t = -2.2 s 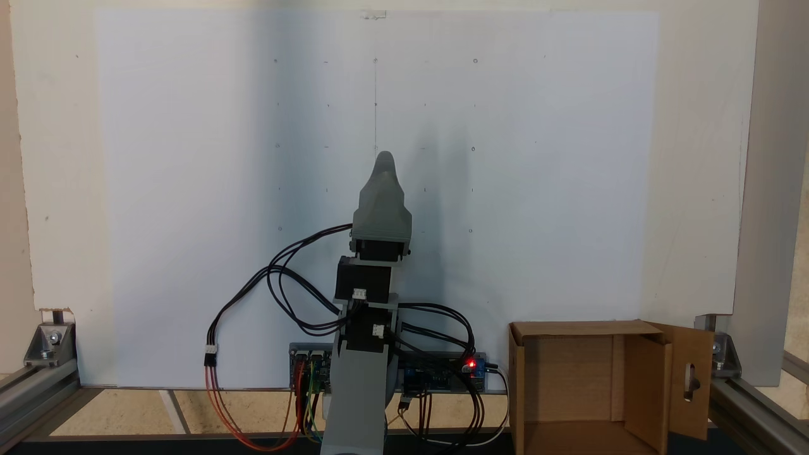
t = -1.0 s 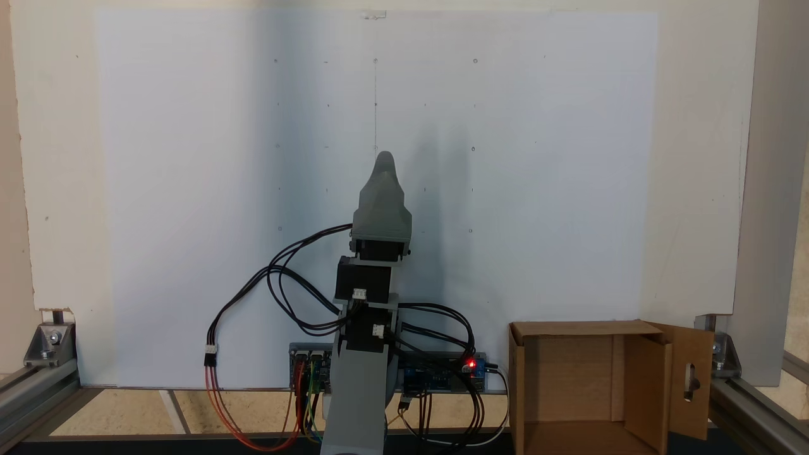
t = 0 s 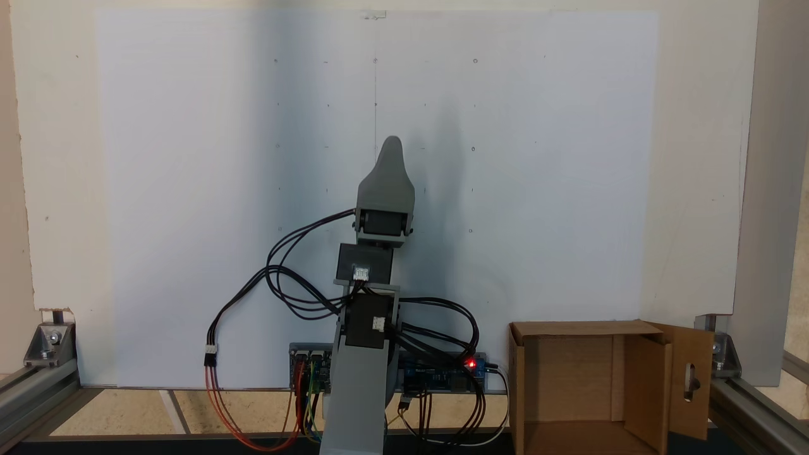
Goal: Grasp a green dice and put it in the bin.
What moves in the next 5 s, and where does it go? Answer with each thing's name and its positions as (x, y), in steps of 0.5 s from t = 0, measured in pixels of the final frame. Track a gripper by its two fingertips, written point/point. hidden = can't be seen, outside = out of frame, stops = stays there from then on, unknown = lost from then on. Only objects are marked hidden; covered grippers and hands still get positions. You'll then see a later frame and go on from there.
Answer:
grey robot gripper: (392, 138)/(392, 145) (384, 151)/(384, 161) (378, 171)/(378, 181) (374, 200)/(375, 209) (375, 210)/(375, 220) (373, 215)/(373, 232) (367, 209)/(369, 244) (368, 206)/(369, 250) (369, 197)/(370, 250) stops

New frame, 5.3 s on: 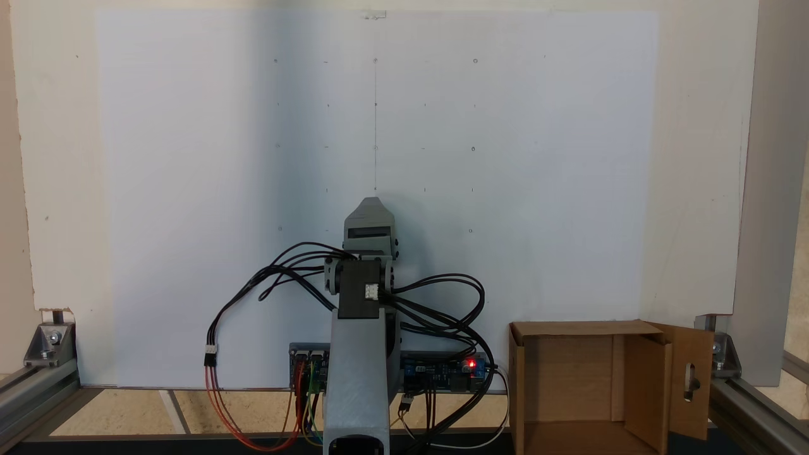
green dice: hidden hidden hidden hidden (513, 249) (568, 322) (591, 365) (589, 366) (579, 375) stops
grey robot gripper: (370, 197)/(372, 250) (374, 196)/(373, 250) (373, 216)/(373, 250) (394, 202)/(390, 238) (503, 225)/(485, 255) (587, 309)/(563, 336) (607, 355)/(583, 384) (588, 306)/(564, 334) (528, 188)/(519, 203) (449, 125)/(446, 134) (376, 108)/(376, 118)

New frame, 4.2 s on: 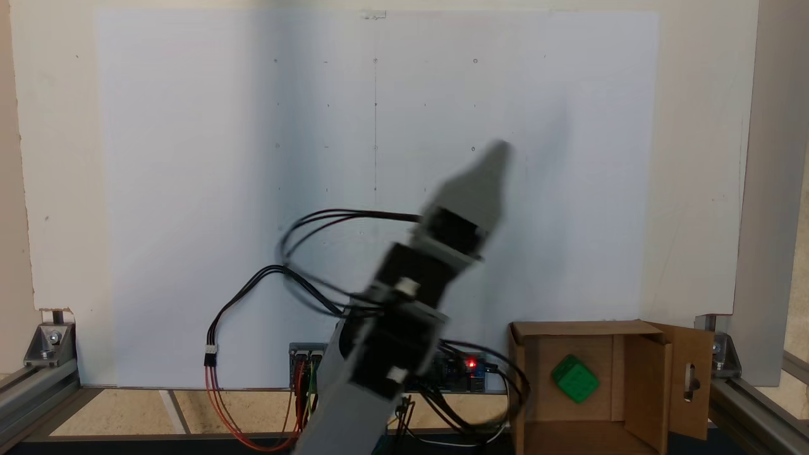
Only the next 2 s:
grey robot gripper: (504, 142)/(501, 150) (411, 114)/(410, 123) (381, 120)/(381, 128) (385, 144)/(385, 150) (382, 152)/(382, 158)

